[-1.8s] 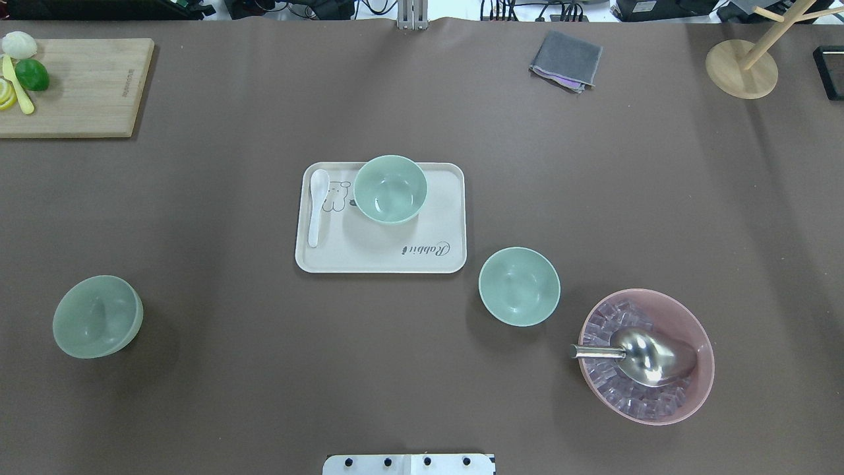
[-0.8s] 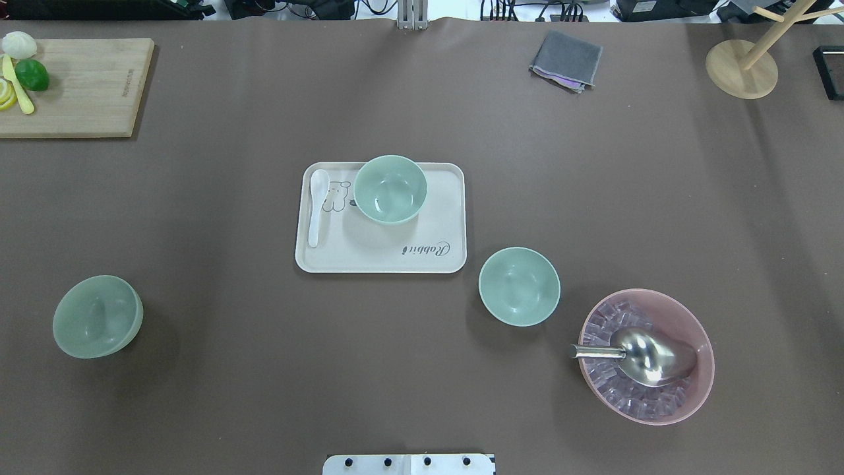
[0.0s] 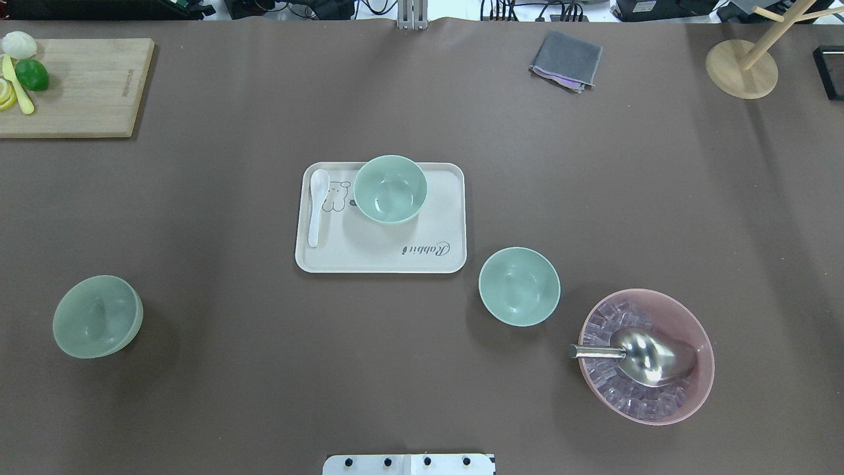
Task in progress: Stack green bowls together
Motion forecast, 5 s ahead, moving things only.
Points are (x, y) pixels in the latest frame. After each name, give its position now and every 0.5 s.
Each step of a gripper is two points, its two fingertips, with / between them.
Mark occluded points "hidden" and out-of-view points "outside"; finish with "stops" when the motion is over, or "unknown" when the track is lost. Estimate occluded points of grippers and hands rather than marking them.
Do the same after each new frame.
robot's left gripper: outside outside outside outside outside outside outside (4, 198)/(56, 195) (23, 244)/(73, 241) (29, 275)/(78, 274) (41, 294)/(73, 294)
robot's right gripper: outside outside outside outside outside outside outside outside outside (833, 179)/outside (828, 178)/outside

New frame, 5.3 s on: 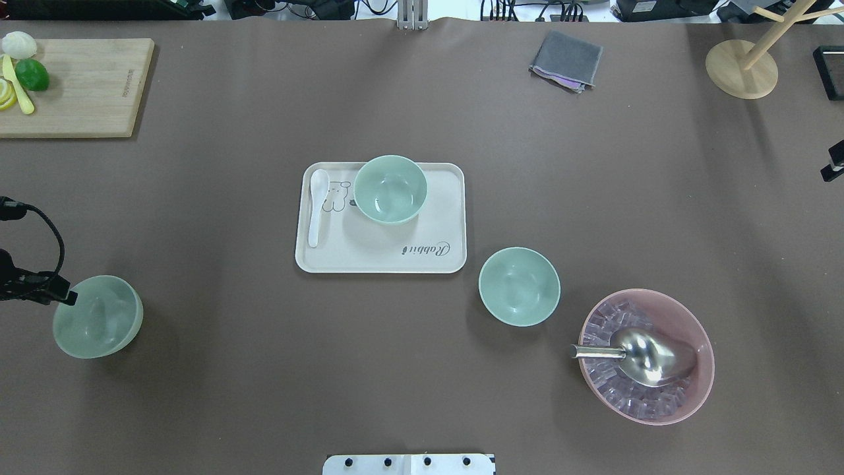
green bowl: (98, 317) (102, 313) (106, 310) (108, 310) (116, 294) (126, 271) (142, 250) (161, 231) (196, 209) (232, 187) (262, 169)
robot's left gripper: (48, 298)/(74, 298) (56, 302)/(75, 303) (65, 305)/(73, 305) (68, 306)/(70, 306) (63, 306)/(65, 306) (83, 271)/(85, 271) (100, 249)/(102, 248) (125, 224)/(127, 224) (147, 209)/(149, 209) (193, 179)/(196, 178) (219, 175)/(221, 174)
robot's right gripper: (827, 178)/outside (825, 179)/outside (825, 179)/outside (825, 179)/outside (813, 171)/outside (737, 152)/(788, 150) (618, 176)/(661, 160) (559, 209)/(591, 185) (543, 237)/(572, 211) (542, 247)/(568, 222) (540, 251)/(566, 226)

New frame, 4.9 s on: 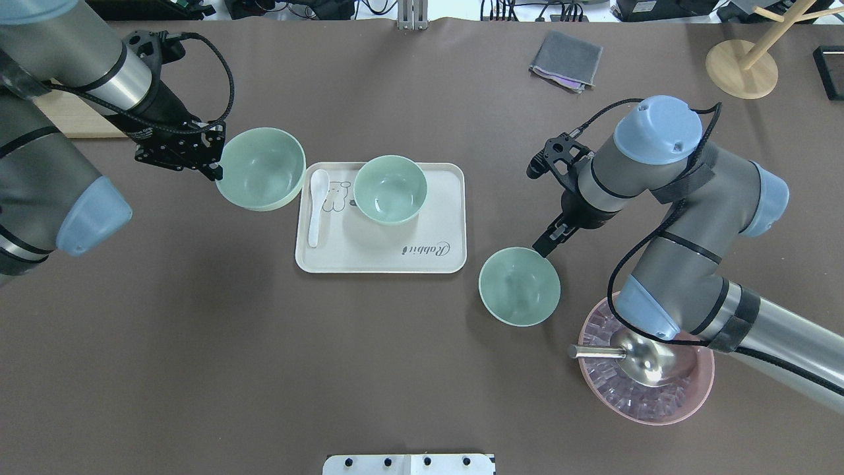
green bowl: (261, 169) (264, 170) (266, 170) (266, 170) (266, 170) (266, 170) (266, 170) (274, 165) (294, 153) (328, 149) (352, 153)
green bowl: (520, 286) (520, 286) (517, 287) (514, 290) (514, 290) (514, 290) (513, 288) (512, 276) (515, 248) (530, 208) (555, 177)
robot's left gripper: (217, 175)/(219, 174) (223, 176)/(225, 176) (223, 176)/(225, 176) (222, 176)/(224, 176) (222, 176)/(224, 176) (222, 176)/(224, 176) (222, 176)/(224, 176) (223, 176)/(225, 175) (252, 164)/(253, 163) (287, 160)/(288, 160) (321, 172)/(323, 171)
robot's right gripper: (541, 251)/(567, 226) (540, 253)/(562, 232) (540, 257)/(556, 242) (537, 257)/(553, 242) (534, 263)/(550, 249) (532, 268)/(547, 256) (538, 264)/(540, 263) (543, 256)/(544, 255) (547, 233)/(549, 232) (567, 199)/(569, 199) (602, 168)/(603, 168)

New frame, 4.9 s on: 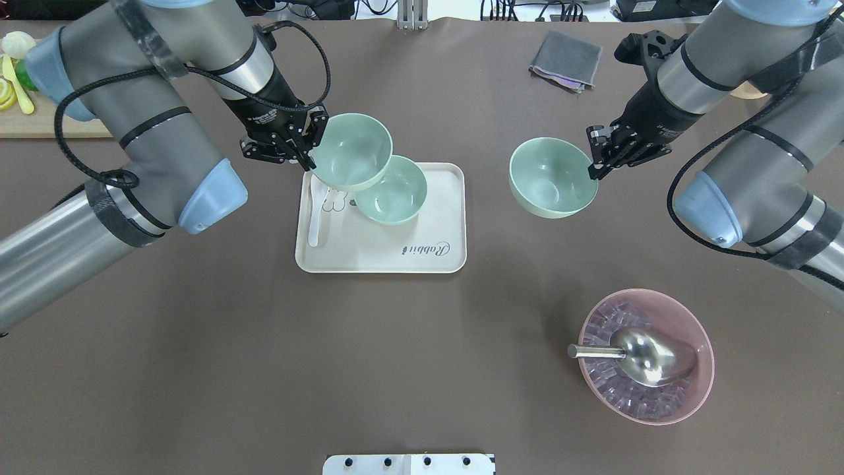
green bowl: (350, 152) (365, 160) (380, 168) (391, 175) stops
green bowl: (554, 178) (560, 170) (565, 163) (569, 157) (568, 156) stops
robot's left gripper: (315, 169)/(317, 168) (341, 181)/(342, 180) (352, 182)/(354, 181) (353, 187)/(355, 186) stops

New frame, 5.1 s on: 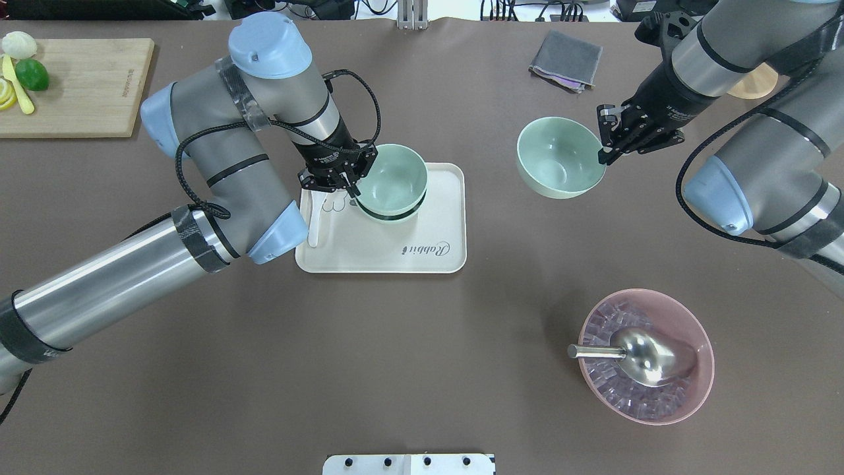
green bowl: (562, 158) (562, 158) (562, 158) (561, 158) (561, 158) (561, 158) (561, 158) (541, 156) (490, 156) (458, 147) (407, 155)
robot's left gripper: (351, 192)/(353, 191) (351, 195)/(353, 194) (352, 195)/(353, 194) (352, 195)/(353, 194) (351, 196)/(353, 195) (350, 195)/(352, 194) (345, 198)/(363, 189) (306, 192)/(354, 171) (235, 177)/(289, 162) (177, 179)/(233, 169) (170, 178)/(226, 168)
robot's right gripper: (601, 161)/(603, 161) (601, 161)/(603, 161) (601, 161)/(603, 161) (601, 161)/(603, 161) (600, 161)/(602, 162) (600, 161)/(602, 162) (600, 161)/(602, 162) (582, 160)/(584, 160) (528, 159)/(530, 160) (473, 145)/(475, 145) (444, 157)/(446, 158)

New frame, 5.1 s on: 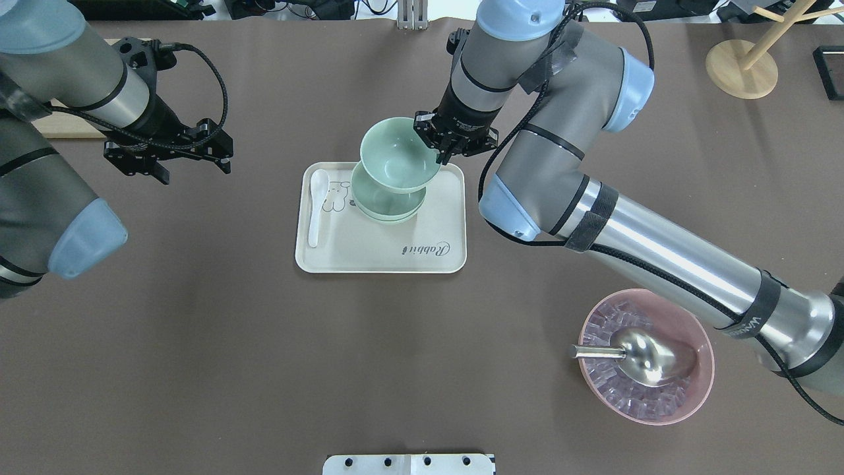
green bowl: (401, 156) (397, 164) (393, 172) (389, 181) (388, 180) (387, 177) (389, 177) (391, 181) (396, 186) stops
robot's left gripper: (170, 177)/(226, 168) (169, 176)/(225, 167) (169, 177)/(224, 167) (169, 179)/(224, 169) (169, 179)/(224, 170) (171, 180)/(226, 170) (172, 179)/(227, 169) (173, 179)/(228, 170) (174, 179)/(229, 169) (170, 173)/(226, 163) (136, 142)/(194, 131)
robot's right gripper: (442, 160)/(444, 161) (433, 178)/(435, 179) (432, 181)/(434, 182) (430, 185)/(432, 185) (427, 183)/(429, 184) (425, 180)/(427, 181) (428, 182)/(429, 182) (427, 183)/(429, 184) (433, 188)/(444, 190) (418, 177)/(462, 185) (471, 144)/(520, 158)

